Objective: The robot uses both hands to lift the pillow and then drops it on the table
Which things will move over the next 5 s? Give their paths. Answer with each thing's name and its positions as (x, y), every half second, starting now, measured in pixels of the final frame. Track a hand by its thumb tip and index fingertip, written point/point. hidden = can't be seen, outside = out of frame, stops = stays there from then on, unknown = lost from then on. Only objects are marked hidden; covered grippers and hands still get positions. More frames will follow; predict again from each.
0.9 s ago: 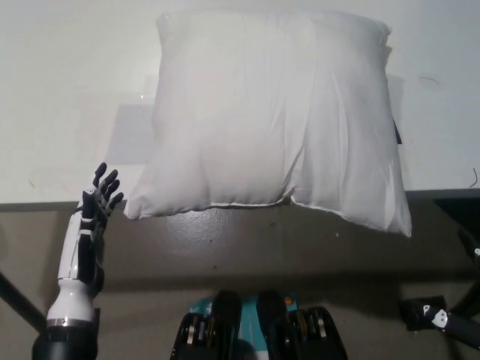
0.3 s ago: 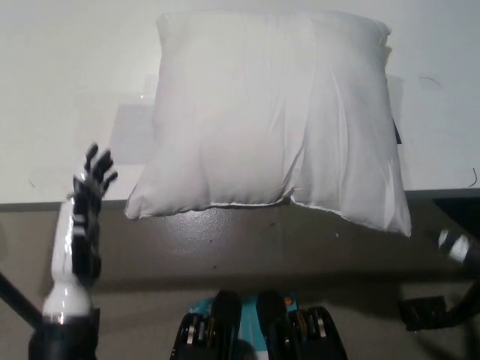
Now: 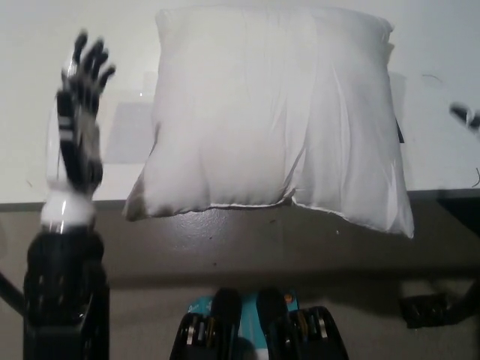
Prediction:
white pillow: (275, 113) (275, 113) (275, 113) (275, 113) (275, 112) (275, 110) (280, 103) (287, 89) (299, 53) (319, 0) (316, 15)
left robot hand: (63, 93)/(83, 33) (121, 0)/(109, 0) (139, 55)/(128, 48) (151, 55)/(137, 49) (164, 65)/(153, 64) (168, 68)/(157, 67) (187, 71)/(178, 79) (195, 59)/(186, 70) (202, 29)/(193, 36) (207, 0)/(195, 0) (215, 0)/(201, 0)
right robot hand: (452, 108)/(478, 49) (443, 1)/(478, 0) (409, 43)/(473, 4) (359, 87)/(409, 25) (345, 101)/(384, 74) (344, 91)/(379, 73) (357, 94)/(381, 72) (367, 82)/(389, 56) (388, 42)/(411, 27) (425, 0)/(449, 0) (413, 13)/(431, 0)

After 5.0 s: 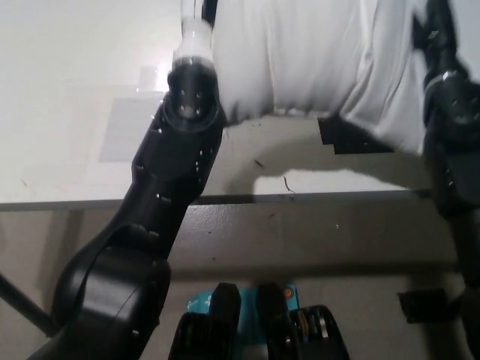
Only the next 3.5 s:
white pillow: (316, 15) (291, 87) (289, 99) (289, 103) stops
left robot hand: (215, 0)/(201, 0) (211, 44)/(197, 51) (196, 83)/(179, 81) (155, 104)/(148, 78) (125, 168)/(122, 119) (113, 209)/(115, 159) (113, 218)/(118, 170) (110, 222)/(116, 174)
right robot hand: (413, 13)/(431, 0) (371, 100)/(386, 70) (369, 89)/(390, 63) (398, 126)/(443, 72) (431, 190)/(475, 129) (425, 283)/(472, 213) (415, 302)/(461, 229) (413, 300)/(458, 225)

